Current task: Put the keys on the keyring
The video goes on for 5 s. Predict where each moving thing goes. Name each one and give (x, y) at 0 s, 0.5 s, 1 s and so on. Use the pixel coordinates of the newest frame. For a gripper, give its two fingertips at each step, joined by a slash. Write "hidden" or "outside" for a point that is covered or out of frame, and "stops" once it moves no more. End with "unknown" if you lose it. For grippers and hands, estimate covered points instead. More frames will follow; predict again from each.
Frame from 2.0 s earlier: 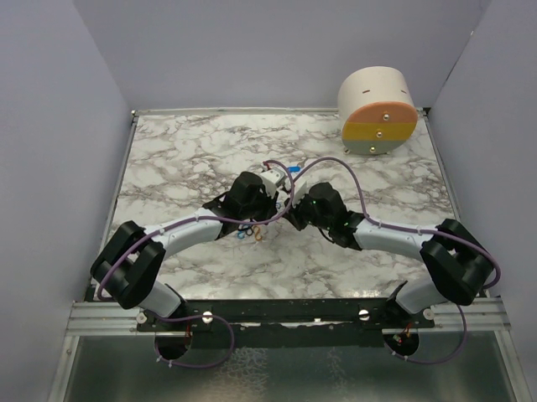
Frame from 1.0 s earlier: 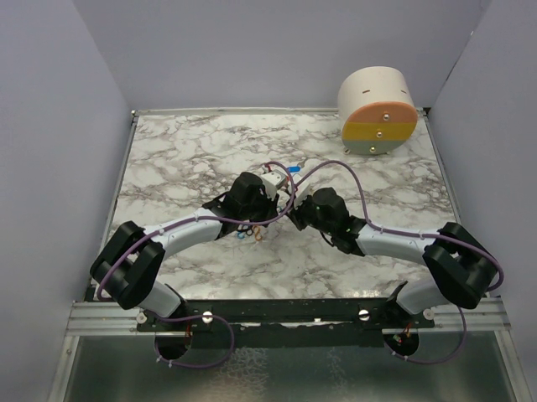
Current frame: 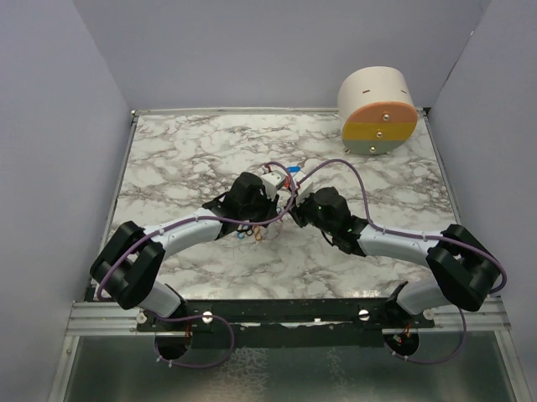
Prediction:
blue carabiner clip: (279, 209) (279, 210) (279, 210) (279, 210) (278, 209) (278, 209) (278, 209) (277, 207) (272, 202) (270, 199) (269, 199)
robot's left gripper: (275, 213)/(277, 215) (275, 213)/(277, 215) (274, 214)/(277, 215) (275, 214)/(277, 216) (274, 213)/(277, 215) (274, 214)/(276, 216) (272, 214)/(275, 215) (273, 211)/(276, 213) (267, 204)/(269, 206) stops
robot's right gripper: (284, 207)/(286, 204) (283, 211)/(290, 205) (285, 226)/(293, 217) (275, 224)/(282, 215) (274, 218)/(275, 216) (279, 215)/(280, 214) (280, 216)/(281, 215) (278, 218)/(279, 217) (272, 216)/(273, 215) (274, 216)/(275, 215) (273, 211)/(280, 207)

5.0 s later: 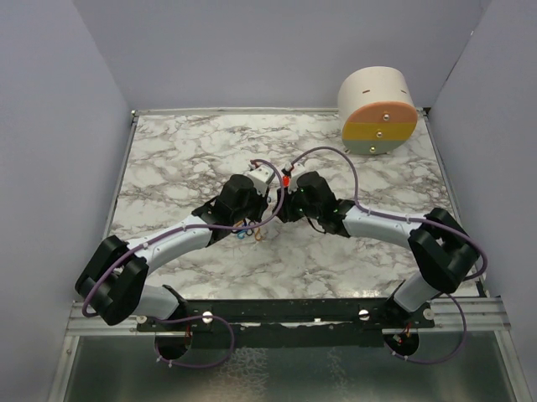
blue carabiner clip: (268, 199) (266, 199) (264, 198) (254, 195) (253, 195) (254, 195) stops
robot's left gripper: (264, 203)/(267, 204) (261, 202)/(264, 203) (258, 201)/(262, 202) (250, 198)/(253, 199) stops
robot's right gripper: (273, 212)/(281, 208) (283, 218)/(295, 213) (280, 222)/(289, 216) (273, 226)/(281, 218) (272, 229)/(277, 222) (276, 223)/(276, 222) (273, 220)/(278, 215) (271, 222)/(275, 217) (272, 223)/(273, 220) (276, 218)/(277, 217) (276, 214)/(277, 213)

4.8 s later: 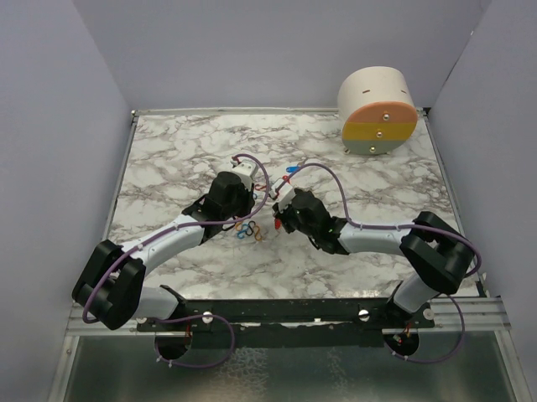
key with red outlined tag: (277, 224) (277, 221) (276, 217) (275, 216) (276, 217) (278, 217) (277, 216) (278, 222) (281, 235) hidden hidden
blue carabiner clip: (254, 197) (260, 200) (266, 203) (272, 205) (273, 206) (274, 207) (274, 207) (274, 208) (274, 208) (268, 205) (261, 201)
robot's left gripper: (250, 200)/(253, 201) (257, 202)/(260, 203) (265, 207)/(268, 209) (270, 209)/(273, 211) (271, 210)/(274, 212) (271, 211)/(274, 212) (272, 211)/(274, 213) (271, 212)/(274, 214) (272, 213)/(274, 215) (263, 207)/(266, 208) (256, 204)/(259, 205)
robot's right gripper: (275, 214)/(276, 213) (277, 209)/(278, 208) (275, 209)/(275, 208) (274, 208)/(275, 207) (274, 208)/(275, 208) (275, 208)/(276, 207) (277, 205)/(278, 204) (279, 206)/(280, 205) (279, 206)/(283, 202) (273, 226)/(281, 217) (271, 239)/(280, 231)

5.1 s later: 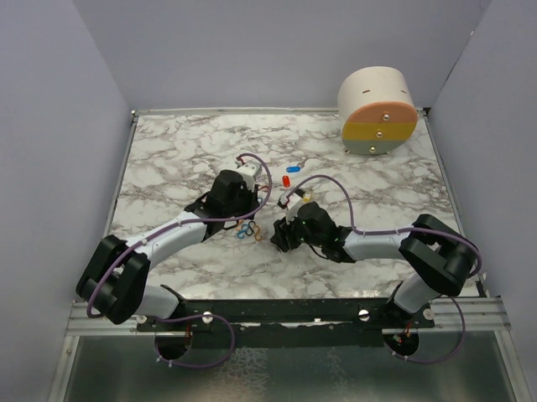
key with red outlined tag: hidden hidden (279, 245) (279, 243) (279, 234) (280, 227) (281, 223) (280, 220) (280, 220) (281, 219) (285, 217)
blue carabiner clip: (259, 200) (259, 200) (259, 200) (258, 200) (261, 201) (266, 204) (274, 209) (280, 212) stops
robot's left gripper: (256, 204)/(259, 205) (255, 204)/(258, 205) (255, 204)/(258, 205) (255, 204)/(258, 205) (256, 204)/(259, 206) (264, 207)/(267, 209) (273, 214)/(275, 216) stops
robot's right gripper: (271, 240)/(280, 231) (269, 241)/(278, 233) (271, 239)/(276, 235) (274, 237)/(276, 236) (276, 229)/(277, 228) (280, 217)/(281, 217) (281, 212)/(282, 211) (280, 211)/(281, 211) (280, 212)/(281, 212) (281, 208)/(282, 208) (282, 208)/(283, 207)

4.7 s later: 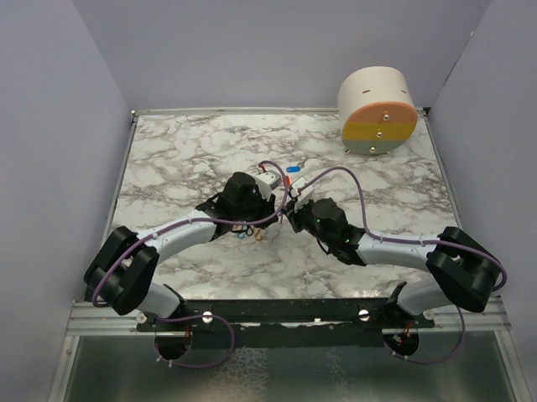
key with red outlined tag: (281, 219) (286, 216) (292, 213) hidden hidden (351, 199) hidden hidden hidden hidden hidden
robot's left gripper: (275, 216)/(278, 218) (272, 214)/(280, 220) (263, 205)/(276, 212) (252, 199)/(273, 208) (249, 198)/(275, 208) stops
robot's right gripper: (281, 208)/(282, 207) (283, 207)/(284, 207) (287, 204)/(288, 203) (316, 184)/(317, 184) (349, 179)/(350, 179) (348, 175)/(358, 176) (310, 191)/(318, 190) (304, 185)/(310, 185) (306, 185)/(315, 185) (311, 188)/(314, 188) (313, 188)/(314, 188)

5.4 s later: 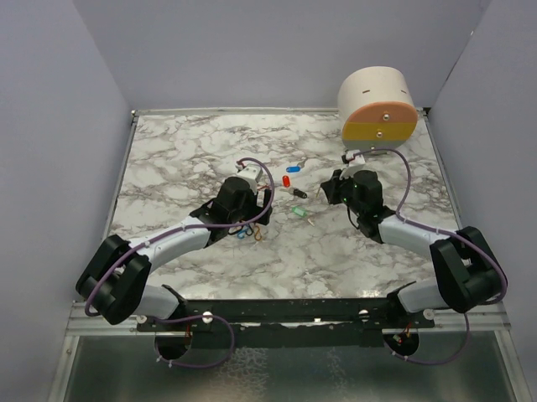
key with yellow tag: (320, 191) (310, 195) (305, 197) (305, 197) (305, 197) (305, 197) (305, 197) (305, 197) (298, 199) (279, 209) (277, 214)
robot's left gripper: (246, 201)/(271, 209) (248, 205)/(267, 210) (234, 216)/(253, 219) (229, 217)/(248, 218) (227, 217)/(245, 217) (226, 219)/(243, 220) (224, 222)/(240, 223) (230, 223)/(236, 223) (235, 222)/(235, 222) (249, 207)/(249, 207) (264, 203)/(265, 203)
robot's right gripper: (322, 184)/(323, 183) (312, 188)/(313, 188) (307, 190)/(308, 190) (307, 190)/(308, 189) (307, 190)/(308, 189) (307, 190)/(308, 189) (307, 190)/(308, 189) (307, 190)/(308, 189) (303, 193)/(303, 193) (280, 205)/(281, 205) (278, 208)/(279, 208)

